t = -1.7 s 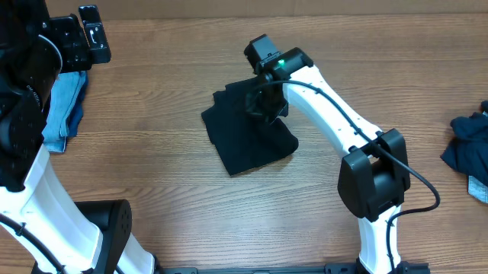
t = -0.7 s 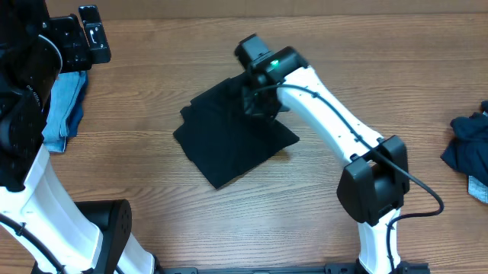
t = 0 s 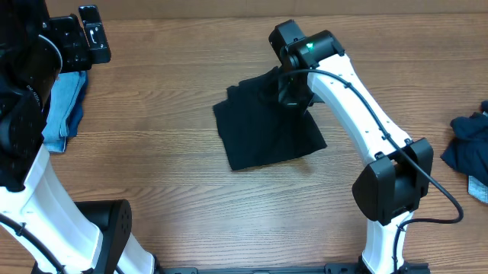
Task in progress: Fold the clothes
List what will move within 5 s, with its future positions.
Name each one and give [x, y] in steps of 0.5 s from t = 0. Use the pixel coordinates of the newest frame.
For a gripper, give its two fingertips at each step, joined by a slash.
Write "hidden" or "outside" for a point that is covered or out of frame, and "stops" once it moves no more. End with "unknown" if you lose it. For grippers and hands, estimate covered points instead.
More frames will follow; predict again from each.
black folded garment: [268, 123] [273, 117] [269, 118] [261, 121] stops
robot's right gripper: [300, 101]/[300, 101] [297, 90]/[297, 90] [276, 98]/[276, 98] [254, 115]/[254, 115] [235, 117]/[250, 118] [218, 109]/[236, 105] [243, 88]/[249, 87] [236, 110]/[236, 110] [231, 112]/[234, 111] [257, 114]/[260, 114] [270, 129]/[273, 129]

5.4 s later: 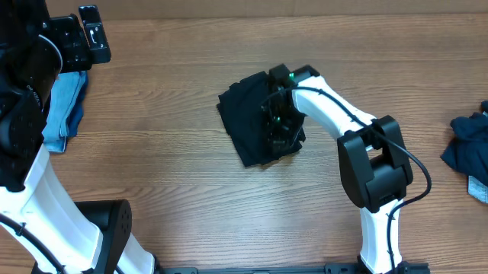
robot's right gripper: [270, 152]/[272, 152] [256, 115]/[259, 115] [242, 89]/[242, 89] [213, 108]/[213, 108] [221, 86]/[221, 86] [241, 91]/[241, 91] [225, 100]/[225, 100] [224, 84]/[232, 84] [277, 106]/[286, 107] [256, 159]/[264, 158] [238, 151]/[248, 149]

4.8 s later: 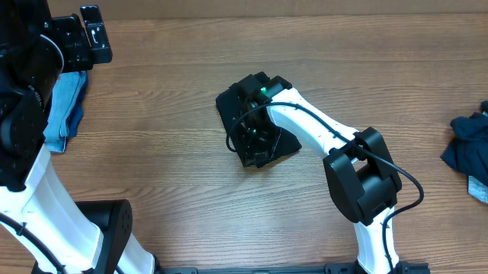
robot's left gripper: [19, 22]/[91, 14] [19, 22]/[91, 14] [19, 22]/[91, 14] [20, 21]/[92, 14] [20, 21]/[92, 14] [57, 18]/[123, 15] [86, 47]/[137, 30] [171, 100]/[202, 83] [208, 136]/[233, 122] [218, 139]/[247, 129] [234, 129]/[259, 118]
robot's right gripper: [244, 163]/[253, 162] [253, 97]/[268, 95] [363, 28]/[388, 34] [414, 19]/[467, 31] [410, 20]/[462, 33] stops

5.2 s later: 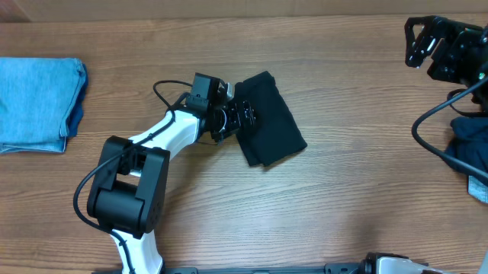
black folded garment: [266, 120] [268, 120] [268, 120] [267, 120] [269, 119] [270, 119] [270, 119] [266, 118] [253, 112] [242, 101] [189, 74]
robot's left gripper: [236, 130]/[260, 119] [237, 142]/[261, 126] [238, 136]/[261, 121] [231, 134]/[250, 120] [239, 132]/[260, 119] [243, 132]/[255, 124] [248, 129]/[248, 129] [247, 127]/[248, 127] [243, 105]/[244, 104] [234, 96]/[235, 96] [180, 68]/[180, 68]

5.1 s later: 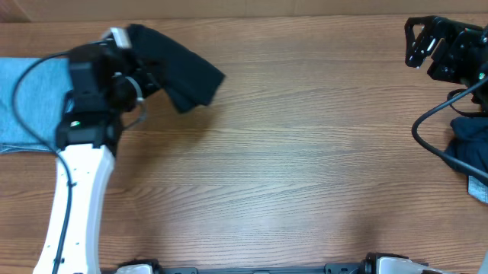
black folded garment: [175, 67] [100, 72] [37, 81] [25, 74] [32, 83] [28, 87] [28, 87] [28, 89] [28, 89] [30, 90] [34, 91]
robot's left gripper: [158, 63]/[159, 63] [56, 71]/[57, 70] outside outside [11, 87]/[11, 87] outside/[3, 95] outside outside [9, 74]/[30, 63] outside [4, 106]/[27, 92]

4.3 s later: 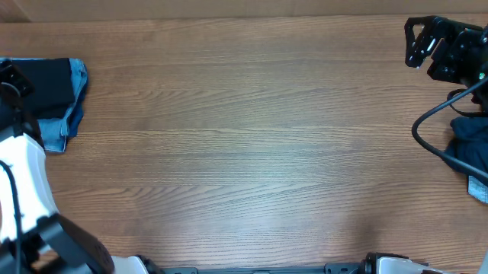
robot's left gripper: outside outside/[13, 80] outside/[24, 89] outside outside/[12, 89] outside/[27, 49] [76, 85]/[98, 73] [70, 82]/[94, 70] [103, 91]/[136, 85] [174, 123]/[218, 137] [171, 120]/[217, 134]

